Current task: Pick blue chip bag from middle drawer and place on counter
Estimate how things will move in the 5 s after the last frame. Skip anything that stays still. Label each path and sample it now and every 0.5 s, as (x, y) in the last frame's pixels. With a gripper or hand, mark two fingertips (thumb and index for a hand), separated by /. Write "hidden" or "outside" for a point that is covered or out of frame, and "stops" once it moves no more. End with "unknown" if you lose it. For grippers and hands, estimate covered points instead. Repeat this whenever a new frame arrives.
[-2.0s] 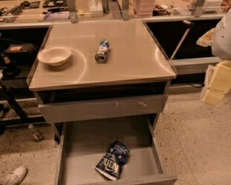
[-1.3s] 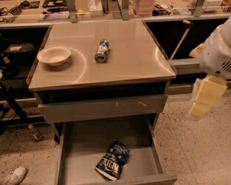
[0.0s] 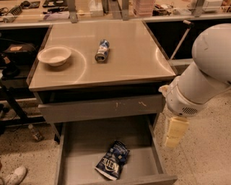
robot gripper: (170, 146)/(160, 90) (159, 150)/(149, 97) (153, 153)/(142, 104) (151, 155)/(140, 107) (145, 158)/(133, 112) (137, 160)/(124, 119) (129, 163)/(115, 125) (126, 165)/(114, 128) (123, 166)/(112, 130) (122, 169)/(110, 134) (119, 171)/(108, 138)
human hand: outside (0, 150)/(1, 147) outside outside outside outside outside outside (0, 141)/(1, 137) stops

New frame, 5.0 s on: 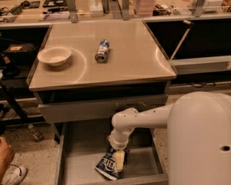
blue chip bag: (113, 160) (113, 160) (113, 160) (113, 158) (113, 158) (114, 158) (114, 158) (118, 159) (122, 157) (125, 154) (126, 152)
robot gripper: (119, 171)/(108, 138) (118, 172)/(107, 140) (117, 171)/(106, 142) (114, 166)/(108, 150) (113, 163)/(110, 156) (113, 163)/(111, 156) (113, 162)/(112, 156) (117, 162)/(115, 156) (121, 160)/(119, 154) (123, 157)/(122, 151) (125, 156)/(123, 150)
human hand: (0, 142)/(3, 138) (1, 144)/(4, 139) (0, 143)/(1, 140) (0, 150)/(1, 146) outside outside outside outside outside outside outside

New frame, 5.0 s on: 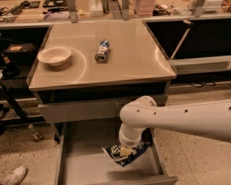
blue chip bag: (126, 152) (133, 141) (144, 132) (156, 122) (166, 107) (176, 92) (175, 76) (159, 67) (151, 59) (151, 56) (149, 56)
robot gripper: (125, 156)/(123, 150) (130, 145)/(129, 139) (140, 136)/(138, 130) (150, 127)/(148, 121) (158, 113)/(156, 106) (167, 98)/(164, 92) (167, 83)/(165, 77) (153, 73)/(152, 66) (146, 64)/(145, 58) (146, 60)/(145, 54) (145, 58)/(144, 53)

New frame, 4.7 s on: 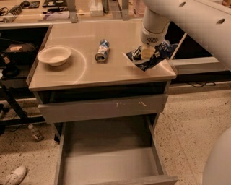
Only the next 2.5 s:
blue chip bag: (151, 55) (148, 56) (145, 56) (143, 56) stops
robot gripper: (147, 59)/(145, 53) (144, 58)/(143, 53) (141, 58)/(140, 52) (139, 58)/(138, 52) (139, 58)/(138, 52) (138, 61)/(138, 49)

